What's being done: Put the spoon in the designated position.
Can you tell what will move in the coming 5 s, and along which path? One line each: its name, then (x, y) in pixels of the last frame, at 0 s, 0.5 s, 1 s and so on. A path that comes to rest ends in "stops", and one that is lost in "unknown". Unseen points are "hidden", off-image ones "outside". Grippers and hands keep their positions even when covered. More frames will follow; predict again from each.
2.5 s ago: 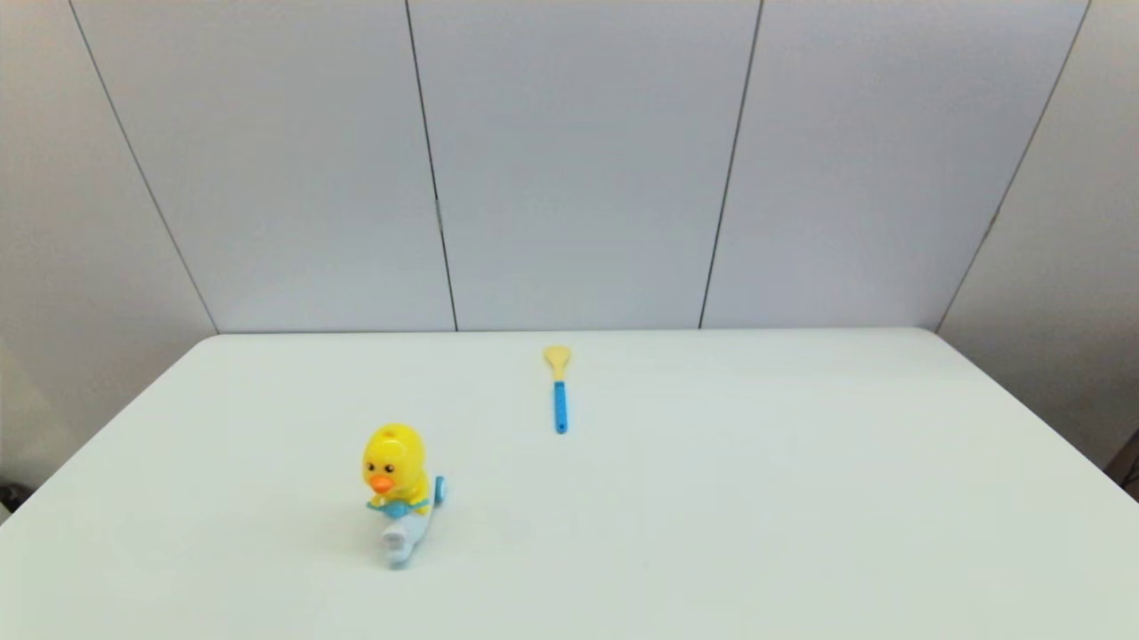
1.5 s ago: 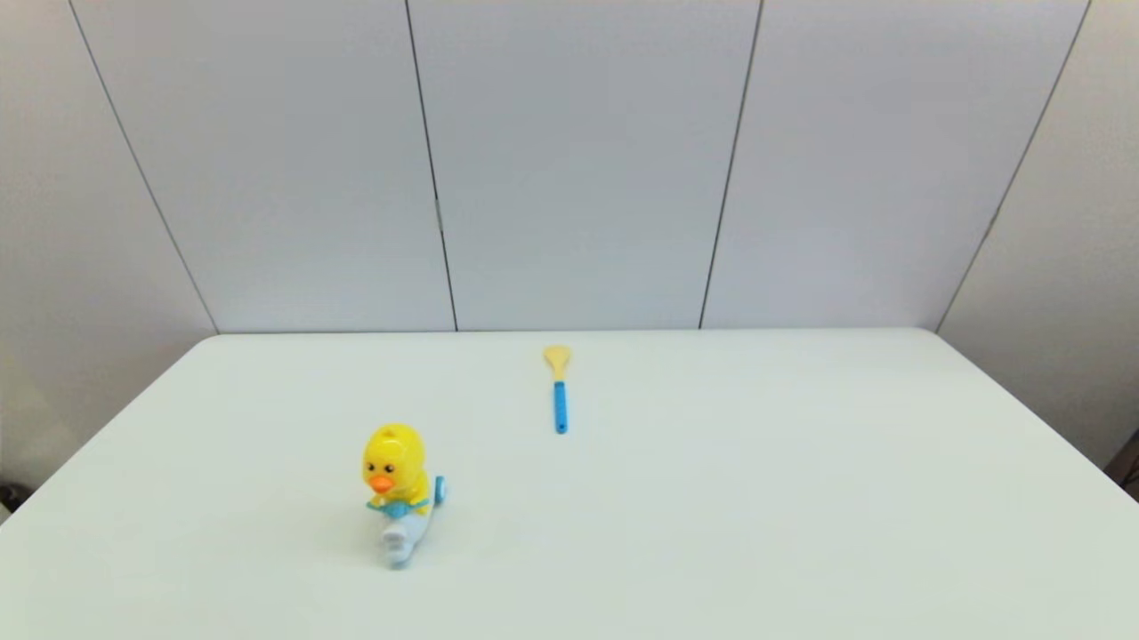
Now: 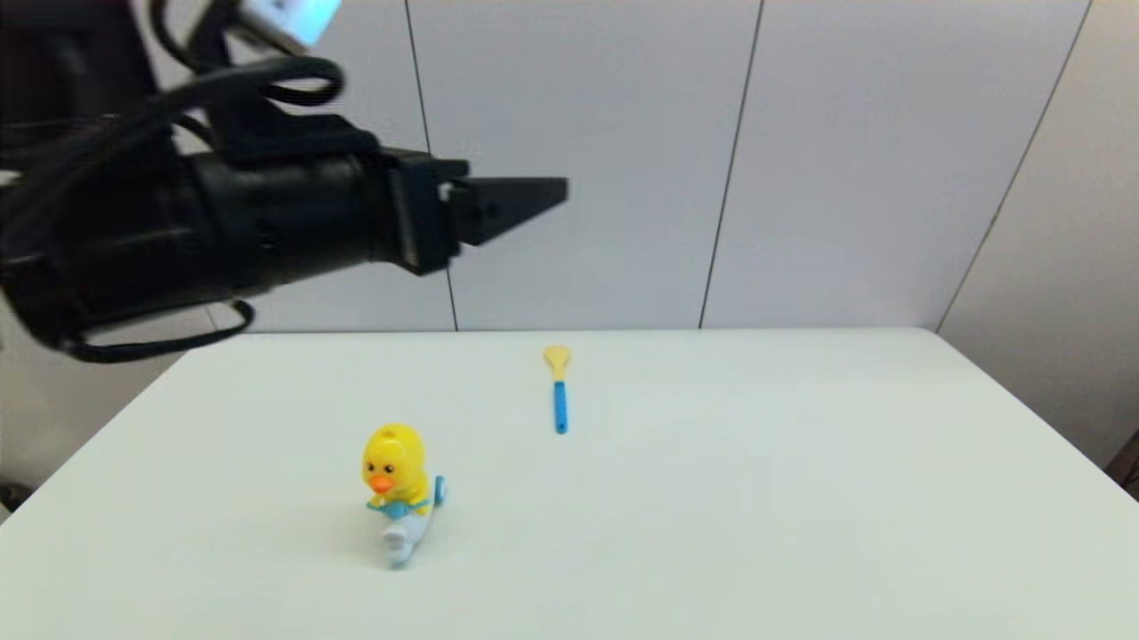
robot's left gripper: (461, 173) (608, 214) (523, 301) (511, 354) (540, 356) (534, 366) (551, 373) (554, 377) (553, 381) (547, 378) (543, 373)

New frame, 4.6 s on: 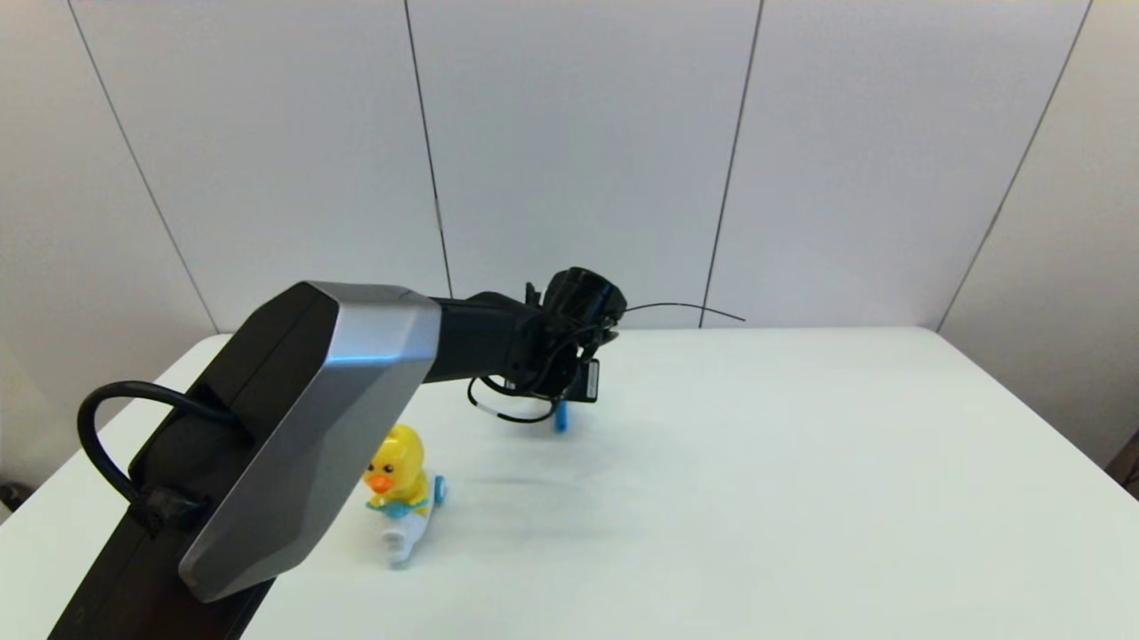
yellow spoon with blue handle: (559, 388) (555, 384) (540, 353) (519, 308) (484, 264) (362, 242) (276, 337) (251, 456) (249, 534) (292, 512) (332, 494)
robot's left gripper: (546, 377) (543, 372) (543, 366) (535, 321) (480, 256) (335, 223) (252, 309) (226, 434) (224, 524) (274, 495) (321, 480)

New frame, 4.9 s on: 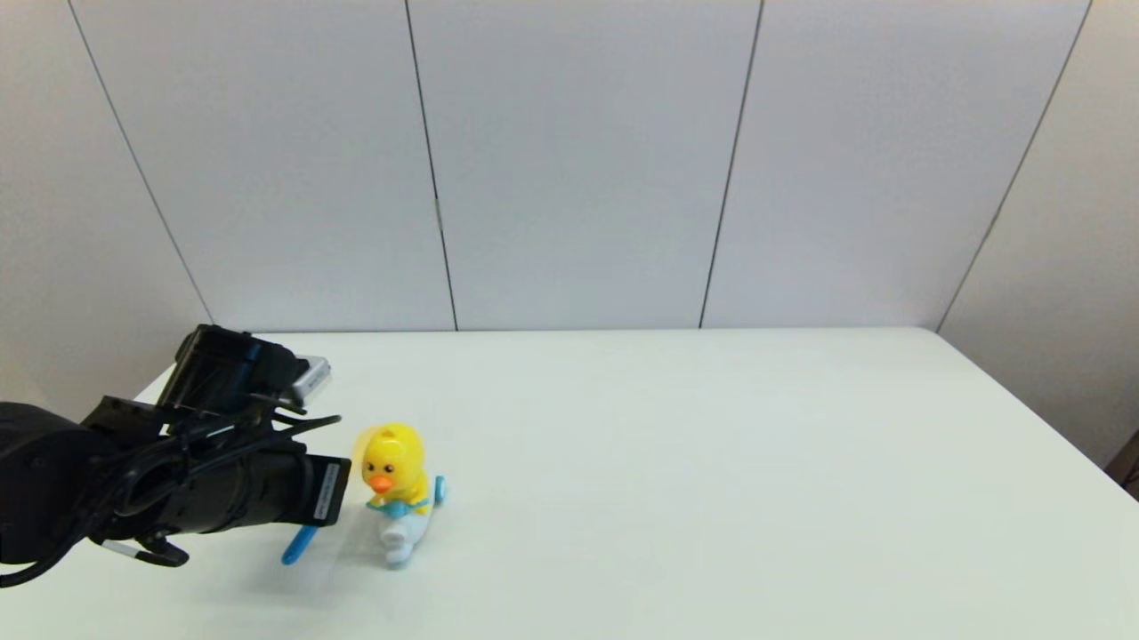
robot's left gripper: (318, 480) (329, 483) (321, 486) (312, 484) (308, 492) (309, 482) (296, 474) (241, 428) (128, 375) (9, 448) (10, 598)

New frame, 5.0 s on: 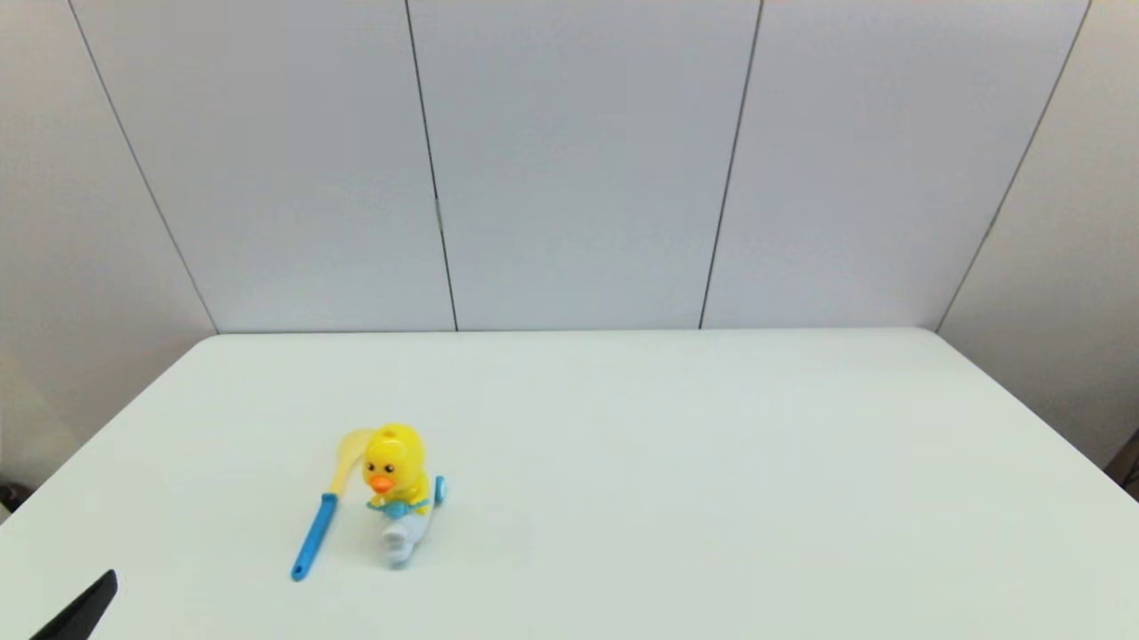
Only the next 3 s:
robot's left gripper: (10, 598) outside outside stops

